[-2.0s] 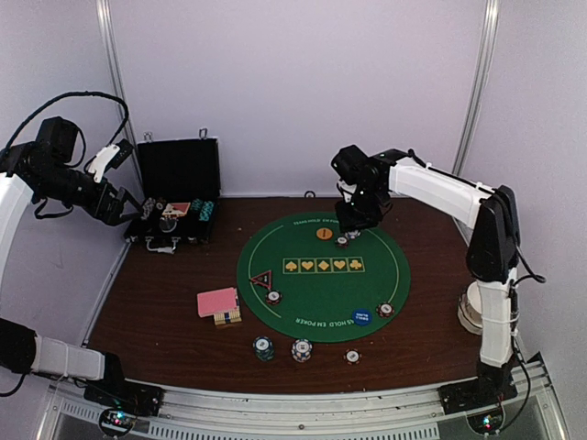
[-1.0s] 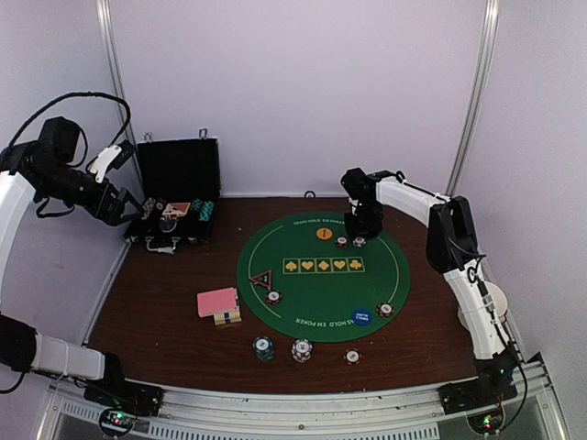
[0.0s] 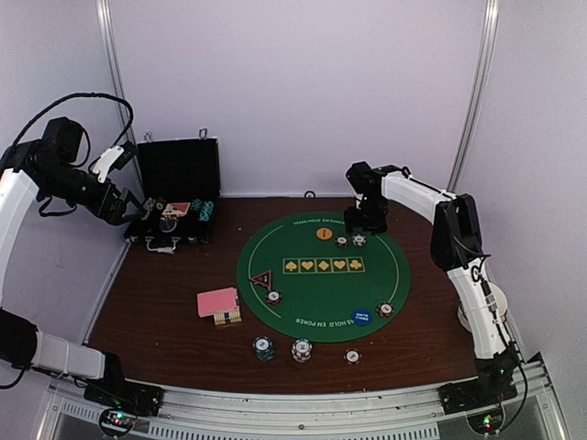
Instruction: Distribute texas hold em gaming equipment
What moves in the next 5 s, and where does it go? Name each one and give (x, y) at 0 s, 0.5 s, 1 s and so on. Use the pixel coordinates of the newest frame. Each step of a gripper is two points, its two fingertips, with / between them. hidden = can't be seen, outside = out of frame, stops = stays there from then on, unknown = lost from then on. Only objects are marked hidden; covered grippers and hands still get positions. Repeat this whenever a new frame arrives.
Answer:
robot's right gripper: (350, 234)/(372, 233) (305, 247)/(340, 234) (286, 321)/(318, 296) (276, 344)/(304, 320) (288, 359)/(311, 336) (292, 359)/(309, 342) (295, 355)/(305, 345) (291, 351)/(301, 340) (279, 323)/(291, 313) (278, 299)/(290, 291) (279, 308)/(291, 300)

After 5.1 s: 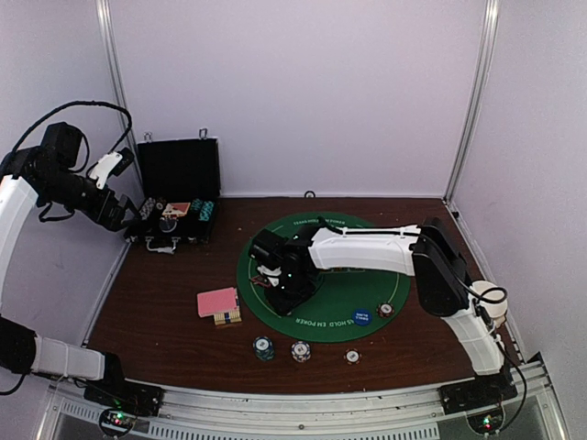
blue and white chip stack: (301, 350) (301, 350) (301, 350) (301, 350) hidden hidden hidden hidden hidden hidden (346, 324)
robot's right gripper: (280, 311)/(292, 304) (278, 314)/(296, 302) (284, 316)/(306, 299) (287, 358)/(309, 335) (291, 361)/(309, 343) (291, 358)/(304, 344) (293, 356)/(303, 345) (299, 343)/(310, 331) (336, 318)/(348, 310) (335, 319)/(347, 311) (337, 328)/(350, 320)

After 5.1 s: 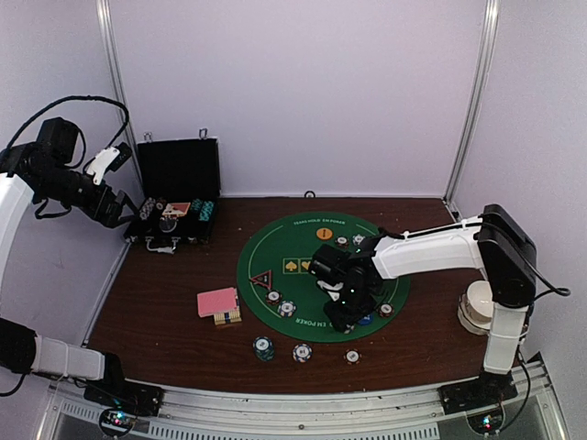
green chip stack: (262, 346) hidden hidden hidden hidden hidden hidden hidden (321, 252) stops
robot's right gripper: (336, 329)/(351, 319) (315, 316)/(335, 303) (255, 346)/(276, 323) (250, 353)/(268, 332) (253, 354)/(266, 338) (255, 353)/(265, 341) (259, 326)/(269, 314) (297, 245)/(310, 239) (316, 251)/(327, 247) stops

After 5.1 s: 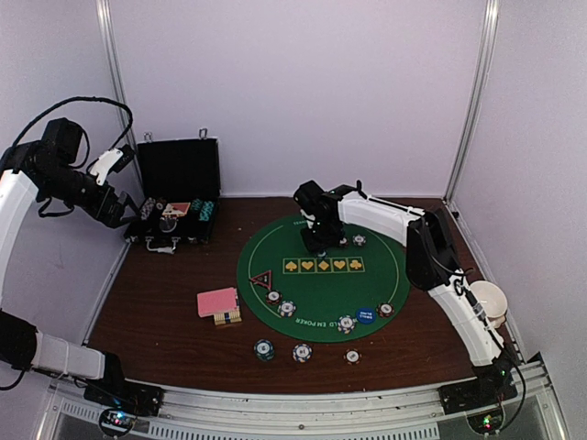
green chip stack: (321, 252) (321, 252) hidden hidden hidden hidden hidden hidden hidden (331, 243) (331, 243)
robot's right gripper: (313, 250)/(324, 246) (313, 253)/(332, 245) (313, 265)/(320, 263) (323, 259)/(324, 259) (321, 250)/(321, 250) (320, 244)/(323, 243) (289, 257)/(302, 252) (268, 335)/(289, 315) (257, 357)/(275, 335) (256, 356)/(270, 337) (259, 359)/(270, 344)

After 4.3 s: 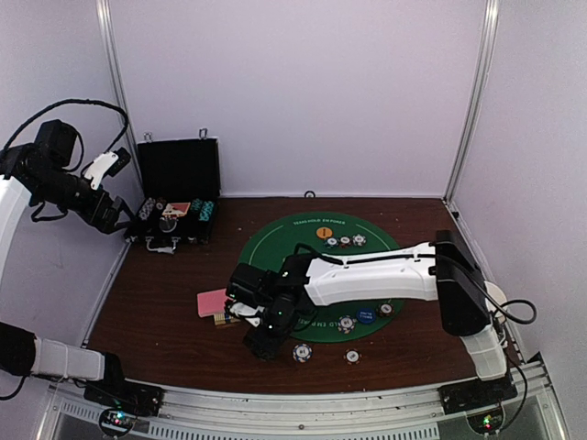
robot's right gripper: (257, 357)/(272, 336) (259, 359)/(271, 342) (260, 358)/(268, 346) (260, 357)/(268, 345) (263, 342)/(273, 330) (293, 330)/(303, 320) (293, 329)/(304, 319) (293, 328)/(303, 319) (291, 328)/(303, 317) (279, 316)/(296, 302) (255, 357)/(270, 335)

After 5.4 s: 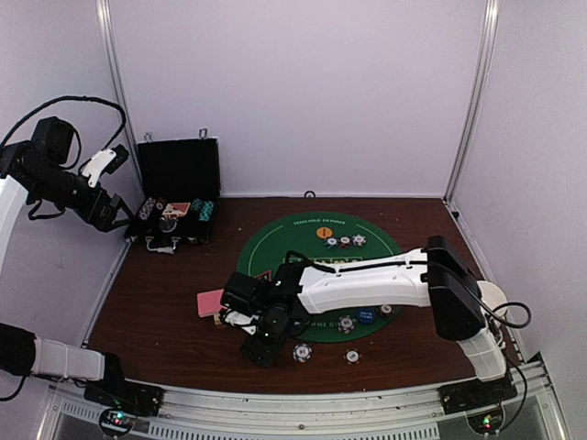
robot's left gripper: (110, 202)/(133, 219) (110, 202)/(133, 220) (110, 202)/(133, 220) (111, 202)/(134, 220) (112, 202)/(134, 220) (112, 202)/(135, 220) (117, 211)/(138, 229) (129, 228)/(146, 247) (169, 266)/(176, 292) (191, 278)/(195, 304) (198, 282)/(201, 310)
robot's right gripper: (254, 363)/(269, 341) (258, 361)/(266, 347) (258, 359)/(266, 346) (268, 334)/(277, 322) (370, 286)/(383, 281) (390, 288)/(403, 285) (388, 294)/(401, 291) (371, 266)/(402, 261) (321, 249)/(359, 247) (314, 255)/(352, 253) (315, 259)/(353, 257)

